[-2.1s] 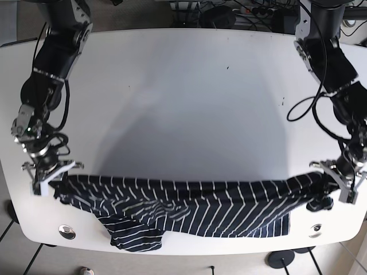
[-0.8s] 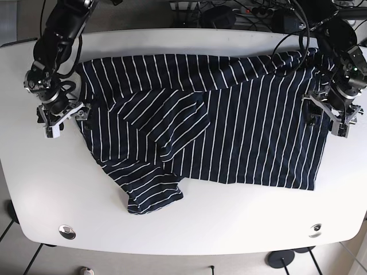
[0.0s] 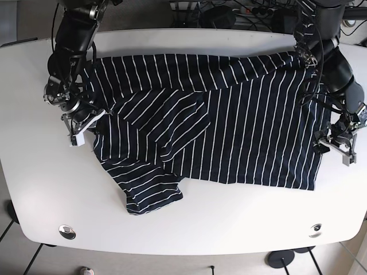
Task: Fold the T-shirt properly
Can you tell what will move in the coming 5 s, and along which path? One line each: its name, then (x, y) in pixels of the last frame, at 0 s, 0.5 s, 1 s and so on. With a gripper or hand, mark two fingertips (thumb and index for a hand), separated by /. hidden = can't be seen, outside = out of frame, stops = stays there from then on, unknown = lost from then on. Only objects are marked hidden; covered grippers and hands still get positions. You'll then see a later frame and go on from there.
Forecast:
navy striped T-shirt: (202, 123) (202, 123) (201, 121) (204, 110) (218, 188) (196, 241) (192, 215) (195, 171) (197, 128) (198, 119) (198, 118)
robot's left gripper: (335, 154)/(320, 158) (326, 154)/(312, 158) (303, 166)/(301, 166) (317, 150)/(316, 150) (323, 230)/(322, 229) outside (337, 166)/(336, 166) (338, 102)/(335, 102) (358, 88)/(340, 87) (329, 89)/(323, 89) (332, 83)/(326, 83)
robot's right gripper: (102, 132)/(101, 132) (102, 132)/(101, 132) (102, 132)/(101, 132) (98, 120)/(97, 120) (74, 194)/(73, 195) outside (64, 148)/(62, 149) (81, 79)/(80, 79) (82, 60)/(60, 65) (109, 62)/(98, 67) (77, 58)/(68, 60)

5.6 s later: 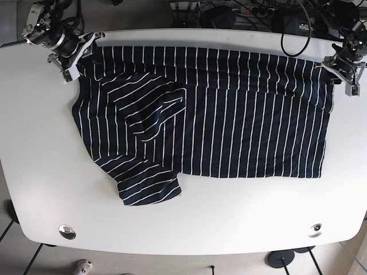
navy striped T-shirt: (198, 117) (203, 116) (206, 110) stops
robot's left gripper: (335, 87)/(329, 87) (334, 63)/(328, 63) (344, 73)/(337, 73) (344, 79)/(337, 79) (344, 79)/(337, 80) (340, 81)/(334, 81) (336, 73)/(330, 74) (337, 77)/(330, 77) (337, 79)/(331, 79) (349, 135)/(333, 140) (337, 149)/(322, 154)
robot's right gripper: (100, 62)/(90, 65) (103, 57)/(94, 60) (121, 88)/(100, 99) (145, 119)/(125, 129) (167, 113)/(159, 118) (162, 120)/(161, 121) (149, 138)/(141, 142) (123, 158)/(100, 164) (126, 162)/(105, 165) (119, 160)/(117, 160) (115, 158)/(114, 158)

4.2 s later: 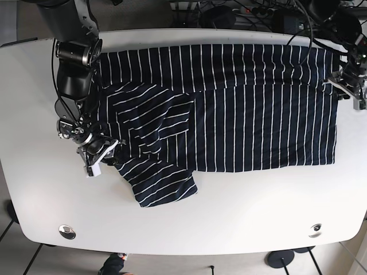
navy striped T-shirt: (209, 112) (208, 111) (208, 111) (206, 111) (203, 102) (200, 86) (203, 78) (209, 78) stops
robot's left gripper: (344, 97)/(338, 98) (337, 148)/(323, 154) (339, 147)/(325, 152) (311, 158)/(310, 158) (323, 146)/(322, 146) (332, 104)/(331, 104) (355, 94)/(341, 96) (336, 85)/(321, 85) (333, 81)/(319, 83) (333, 82)/(320, 83) (340, 94)/(324, 94)
robot's right gripper: (121, 161)/(113, 162) (116, 159)/(114, 159) (115, 158)/(114, 158) (116, 157)/(114, 157) (90, 159)/(88, 159) (88, 99)/(85, 99) (89, 91)/(61, 95) (138, 118)/(112, 127) (135, 127)/(134, 128) (105, 83)/(104, 83) (92, 85)/(66, 88)

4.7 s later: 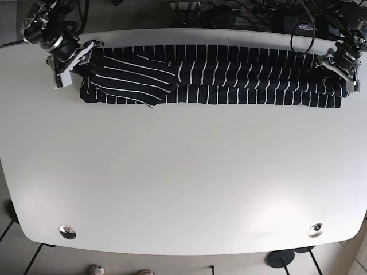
navy striped T-shirt: (211, 76) (211, 76) (210, 83) (205, 111) (201, 113) (195, 114) (181, 115) (166, 116) stops
robot's left gripper: (334, 82)/(320, 83) (334, 97)/(318, 97) (328, 84)/(314, 85) (317, 109)/(303, 111) (341, 103)/(326, 108) (323, 113)/(312, 117) (288, 132)/(285, 130) (215, 131)/(213, 130) (183, 134)/(168, 120) (256, 147)/(243, 145) (248, 126)/(244, 124)
robot's right gripper: (101, 72)/(91, 74) (113, 100)/(88, 108) (119, 85)/(115, 86) (106, 121)/(102, 121) (102, 122)/(98, 123) (103, 123)/(99, 123) (103, 123)/(99, 123) (104, 123)/(100, 123) (107, 123)/(103, 124) (104, 140)/(90, 143) (74, 127)/(60, 116)

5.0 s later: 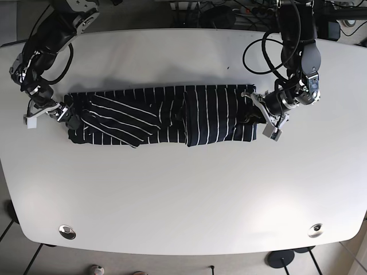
navy striped T-shirt: (163, 116) (167, 117) (175, 118) (201, 116) (201, 115) (201, 113) (201, 113) (200, 113) (200, 112) (199, 115) (197, 120)
robot's left gripper: (248, 126)/(244, 124) (249, 125)/(244, 123) (241, 124)/(237, 121) (233, 123)/(229, 121) (241, 128)/(237, 126) (328, 115)/(323, 115) (298, 121)/(293, 120) (250, 133)/(245, 129) (229, 103)/(224, 100) (236, 120)/(231, 117) (246, 116)/(242, 114)
robot's right gripper: (74, 127)/(60, 116) (94, 119)/(92, 118) (130, 136)/(126, 138) (218, 126)/(215, 128) (222, 119)/(196, 137) (262, 95)/(240, 122) (216, 108)/(192, 128) (226, 100)/(203, 125) (173, 143)/(170, 145) (164, 147)/(161, 149) (152, 140)/(149, 141)

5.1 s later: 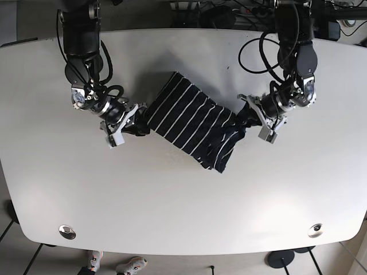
navy striped T-shirt: (196, 121) (198, 122) (200, 123) (195, 122) (288, 113) (366, 105) stops
human hand: outside outside outside outside outside outside outside outside outside (292, 244)/(276, 252) (336, 175)/(330, 173)
robot's left gripper: (245, 127)/(241, 125) (236, 178)/(232, 176) (233, 175)/(212, 171) (213, 142)/(193, 133) (331, 142)/(314, 136) outside/(361, 115) (305, 167)/(287, 154) (269, 98)/(246, 92) (261, 10)/(238, 7) outside outside
robot's right gripper: (148, 136)/(145, 137) (161, 104)/(158, 105) (171, 94)/(168, 96) (146, 109)/(143, 110) (148, 117)/(144, 119) (149, 121)/(145, 123) (128, 121)/(124, 123) (101, 108)/(97, 109) (103, 32)/(99, 32) outside (130, 0)/(127, 0)

